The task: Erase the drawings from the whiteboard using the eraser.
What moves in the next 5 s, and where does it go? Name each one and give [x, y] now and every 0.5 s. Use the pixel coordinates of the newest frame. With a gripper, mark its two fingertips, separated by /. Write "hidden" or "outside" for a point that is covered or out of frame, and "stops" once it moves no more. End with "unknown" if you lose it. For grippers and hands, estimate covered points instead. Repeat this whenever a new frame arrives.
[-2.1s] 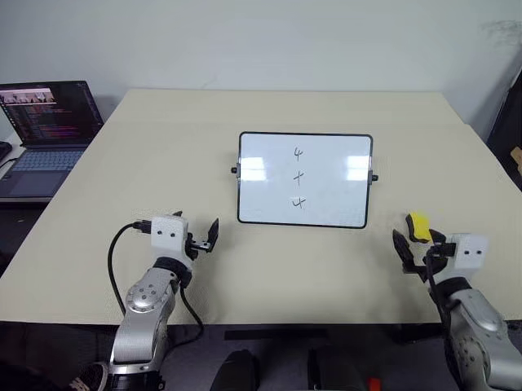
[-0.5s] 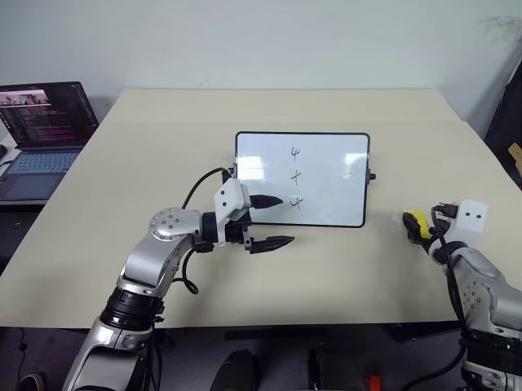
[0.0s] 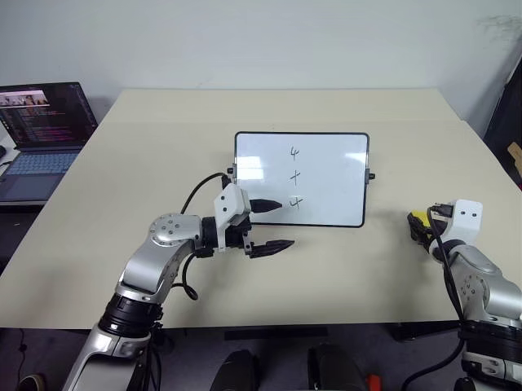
yellow and black eraser: [422, 226] [422, 220] [349, 183] [295, 151] [305, 152] [304, 160] [296, 157] [315, 157] [326, 159] [317, 162] [308, 166]
left gripper: [282, 205]/[294, 241] [263, 200]/[281, 230] [231, 169]/[259, 191] [223, 148]/[254, 166] [231, 148]/[262, 168] [230, 152]/[261, 171] [231, 153]/[261, 173] [227, 156]/[258, 174] [221, 163]/[251, 179] [222, 170]/[251, 187] [223, 178]/[251, 195]
right gripper: [408, 214]/[427, 213] [406, 209]/[427, 209] [334, 178]/[353, 171] [284, 152]/[299, 140] [294, 152]/[308, 143] [294, 161]/[308, 150] [287, 160]/[299, 148] [304, 157]/[320, 148] [312, 155]/[331, 150] [304, 160]/[322, 153] [297, 166]/[312, 156]

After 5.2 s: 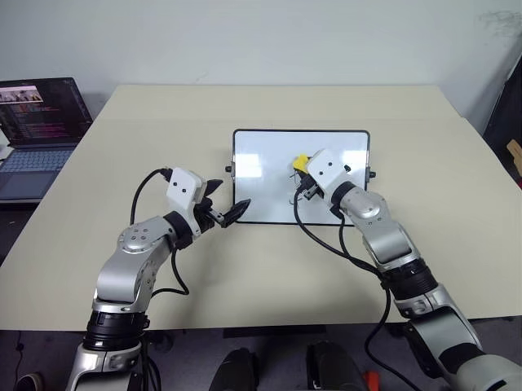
yellow and black eraser: [304, 167] [300, 173] [299, 181] [306, 172] [302, 173] [302, 165] [305, 161] [329, 199] [327, 215] [300, 197] [301, 194]
left gripper: [223, 181]/[251, 199] [227, 181]/[254, 200] [231, 182]/[258, 201] [233, 182]/[260, 202] [236, 182]/[262, 203] [237, 183]/[263, 203] [239, 184]/[265, 204] [232, 188]/[258, 206] [223, 195]/[250, 214] [225, 187]/[252, 208] [227, 185]/[254, 207]
right gripper: [294, 168]/[308, 157] [291, 176]/[304, 163] [291, 186]/[303, 172] [298, 176]/[309, 162] [295, 178]/[304, 163] [295, 170]/[304, 156] [296, 164]/[307, 151] [313, 196]/[330, 188] [313, 213]/[328, 203] [292, 200]/[301, 187] [293, 198]/[303, 183]

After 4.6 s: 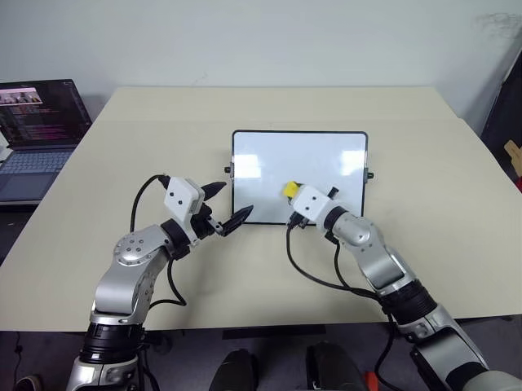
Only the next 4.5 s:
yellow and black eraser: [295, 193] [303, 194] [296, 219] [302, 211] [309, 203] [306, 197] [305, 184] [379, 192] [410, 219] [414, 222]
left gripper: [227, 183]/[254, 205] [227, 186]/[254, 208] [226, 189]/[253, 210] [227, 192]/[253, 214] [227, 196]/[253, 218] [229, 196]/[254, 218] [237, 190]/[263, 213] [282, 174]/[300, 205] [351, 205]/[349, 248] [360, 205]/[357, 249]
right gripper: [287, 196]/[296, 182] [294, 199]/[304, 183] [290, 224]/[294, 209] [297, 217]/[300, 201] [303, 210]/[307, 193] [300, 204]/[304, 187] [297, 189]/[304, 174] [363, 187]/[383, 179] [396, 211]/[416, 209] [401, 214]/[421, 213]

